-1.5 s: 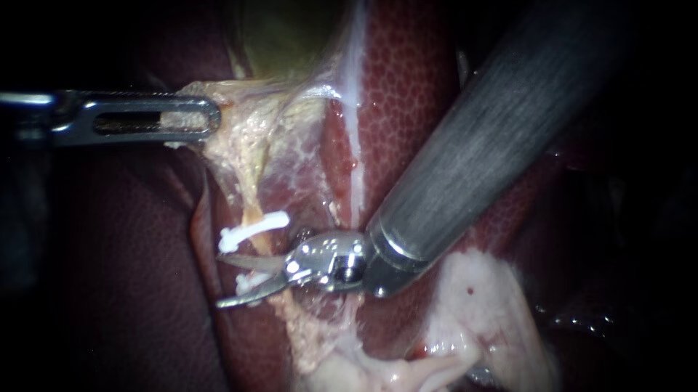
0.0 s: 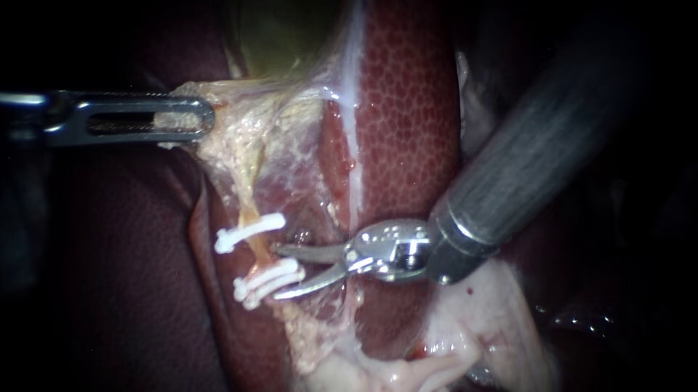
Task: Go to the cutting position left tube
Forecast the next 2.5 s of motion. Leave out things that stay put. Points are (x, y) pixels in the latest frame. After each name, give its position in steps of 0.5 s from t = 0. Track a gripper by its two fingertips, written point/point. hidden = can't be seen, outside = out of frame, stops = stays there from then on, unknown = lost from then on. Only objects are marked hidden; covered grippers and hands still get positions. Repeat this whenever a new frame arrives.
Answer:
right gripper: (269, 248)/(274, 296) (277, 234)/(279, 283) (265, 241)/(258, 286) (253, 249)/(245, 295) (232, 251)/(231, 299) (214, 253)/(214, 301)

